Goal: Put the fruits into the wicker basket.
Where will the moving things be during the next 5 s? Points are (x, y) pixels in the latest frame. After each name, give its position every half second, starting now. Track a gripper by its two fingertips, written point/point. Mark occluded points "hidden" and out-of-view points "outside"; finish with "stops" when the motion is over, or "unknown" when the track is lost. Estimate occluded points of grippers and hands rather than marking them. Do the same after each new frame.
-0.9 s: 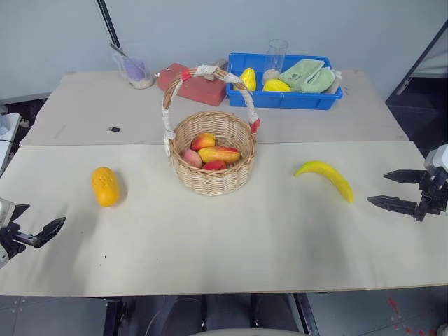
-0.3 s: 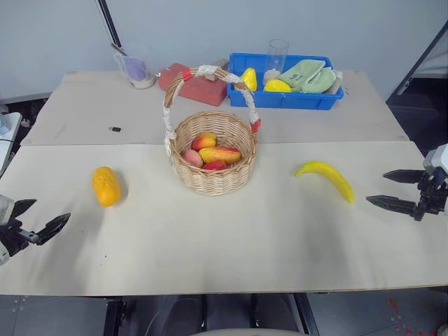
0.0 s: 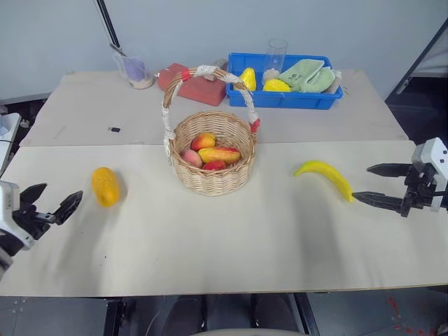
orange papaya: (106, 186) (109, 185) (110, 183) (135, 153) (198, 132) (214, 131) (217, 134) (220, 137) (218, 137) stops
yellow banana: (329, 176) (333, 177) (334, 177) (334, 177) (334, 177) (333, 178) (331, 179) (329, 180) (287, 169) (236, 153) (209, 141)
left gripper: (47, 184)/(83, 191) (85, 189)/(108, 183) (102, 189)/(120, 180) (123, 153)/(147, 158) (185, 125)/(207, 143) (208, 133)/(225, 161) (220, 150)/(231, 186) (232, 166)/(237, 211) (198, 161)/(209, 202) (165, 156)/(183, 194) (150, 150)/(172, 188)
right gripper: (366, 169)/(351, 194) (322, 149)/(314, 183) (293, 138)/(290, 178) (292, 136)/(288, 177) (301, 130)/(290, 169) (315, 145)/(304, 174) (331, 165)/(321, 183) (346, 185)/(337, 192) (306, 167)/(296, 175) (258, 145)/(246, 153) (237, 129)/(220, 144)

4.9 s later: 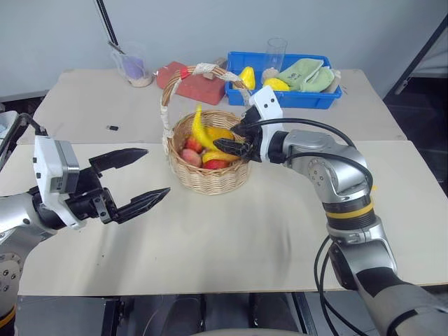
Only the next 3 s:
orange papaya: (215, 137) (214, 138) (214, 138) (215, 135) (263, 125) (294, 119) (295, 120)
yellow banana: (209, 139) (211, 148) (211, 148) (214, 145) (260, 134) (290, 128) (292, 129)
wicker fruit basket: (210, 143) (210, 143) (210, 143) (211, 139) (260, 127) (292, 120) (293, 122)
left gripper: (148, 150)/(170, 188) (156, 149)/(177, 186) (166, 147)/(186, 185) (166, 148)/(186, 185) (174, 140)/(194, 176) (168, 140)/(188, 175) (116, 175)/(140, 201)
right gripper: (230, 129)/(213, 142) (266, 131)/(250, 150) (252, 111)/(234, 125) (251, 118)/(239, 122) (299, 115)/(288, 118) (330, 120)/(314, 127) (337, 155)/(321, 176)

